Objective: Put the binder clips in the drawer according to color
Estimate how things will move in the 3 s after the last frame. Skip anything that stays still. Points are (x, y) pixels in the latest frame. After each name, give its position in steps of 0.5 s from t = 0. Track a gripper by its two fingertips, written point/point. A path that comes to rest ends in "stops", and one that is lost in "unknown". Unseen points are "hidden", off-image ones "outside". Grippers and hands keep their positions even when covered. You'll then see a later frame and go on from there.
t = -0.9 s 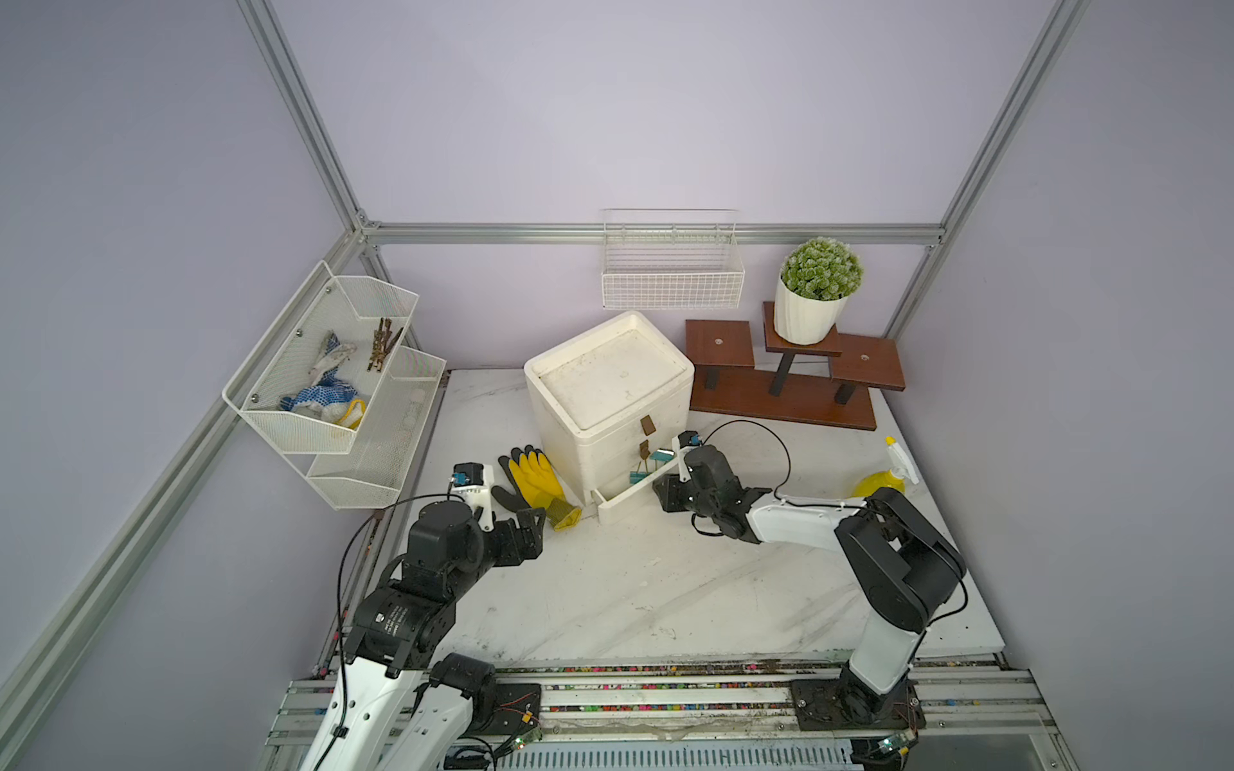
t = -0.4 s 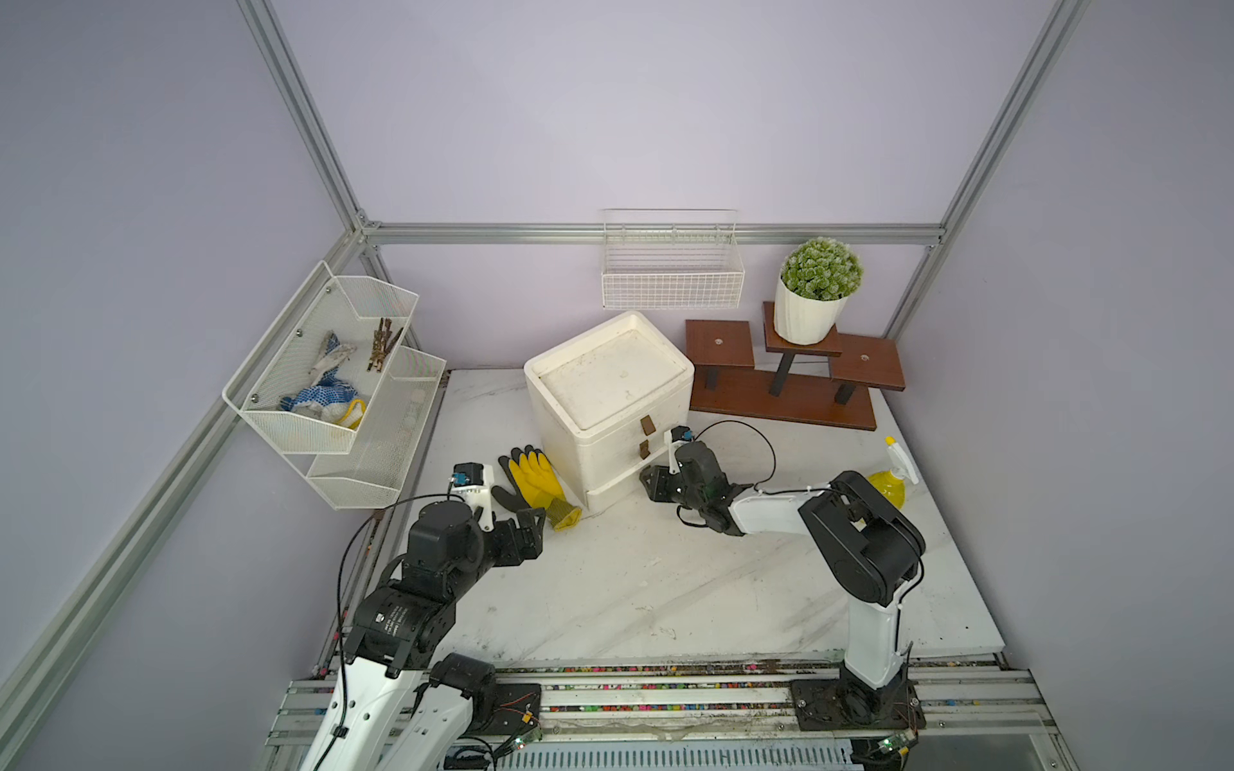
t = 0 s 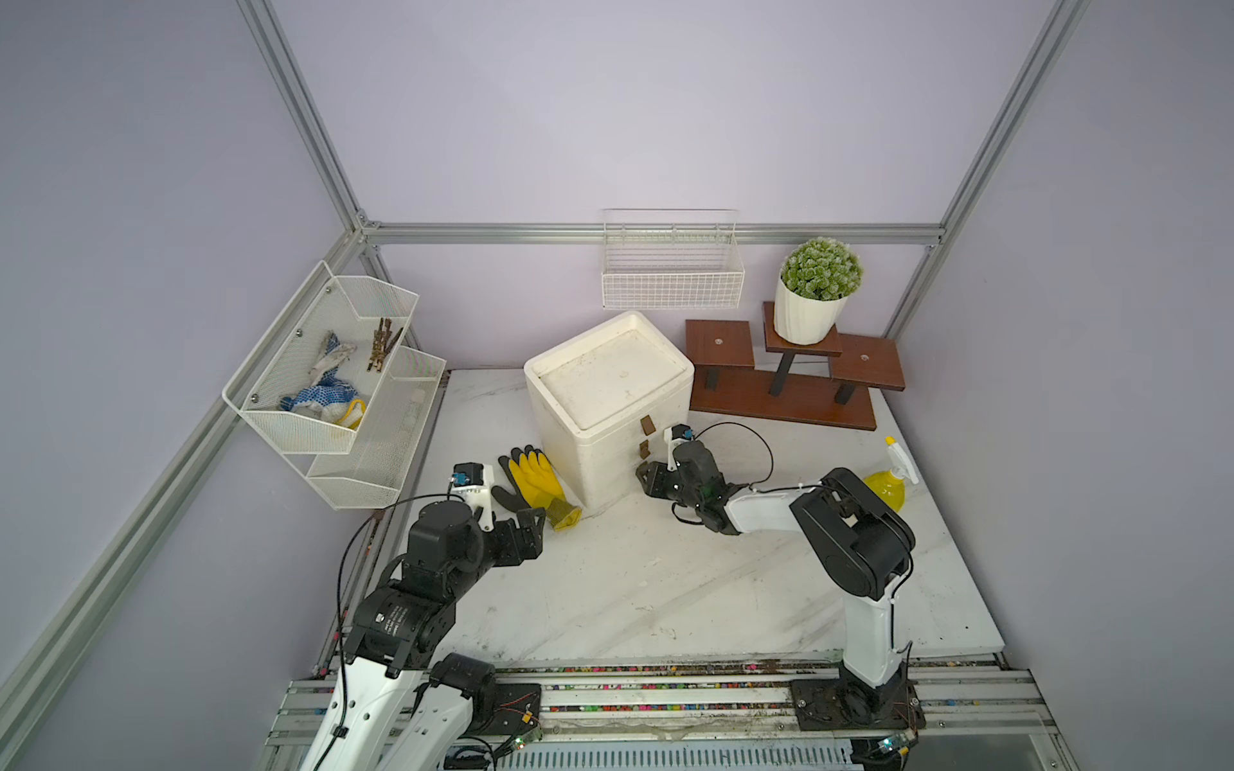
robot's left gripper: (497, 515)/(545, 511) (493, 515)/(544, 510) (458, 508)/(511, 490) (452, 514)/(502, 505) (439, 488)/(489, 474) (458, 474)/(506, 465) (459, 478)/(507, 470)
robot's right gripper: (637, 470)/(648, 472) (650, 458)/(687, 464) (792, 460)/(845, 474) (807, 479)/(859, 493) (799, 460)/(850, 469) stops

